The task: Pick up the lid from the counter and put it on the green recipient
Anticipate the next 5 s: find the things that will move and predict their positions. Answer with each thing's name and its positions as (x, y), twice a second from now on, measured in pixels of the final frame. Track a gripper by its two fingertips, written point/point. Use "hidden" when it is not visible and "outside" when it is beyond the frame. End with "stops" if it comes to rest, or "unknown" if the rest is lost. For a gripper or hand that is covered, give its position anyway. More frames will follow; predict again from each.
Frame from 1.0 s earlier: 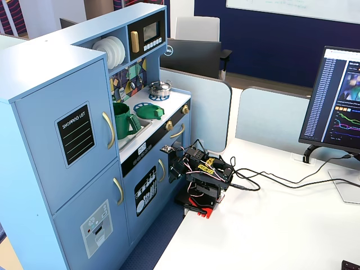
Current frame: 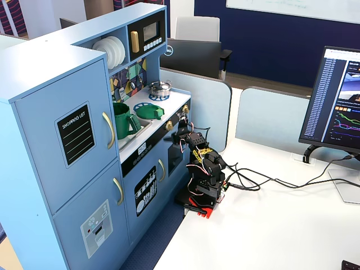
green lid: (150, 111) (150, 111) (150, 111) (150, 111) (150, 112) (146, 101) (139, 100) (131, 103) (123, 105) stops
black robot gripper: (164, 140)/(166, 138) (155, 122)/(158, 121) (151, 117)/(154, 116) (148, 116)/(155, 112) (152, 116)/(158, 112) (150, 105)/(155, 102) (143, 104)/(148, 101) (135, 106)/(140, 102) (127, 109)/(131, 103) (125, 110)/(130, 103) (125, 110)/(136, 100)

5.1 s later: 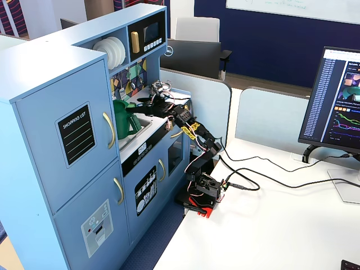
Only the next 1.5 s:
black robot gripper: (125, 110)/(137, 100) (147, 138)/(153, 132) (161, 168)/(163, 165) (169, 184)/(170, 182)

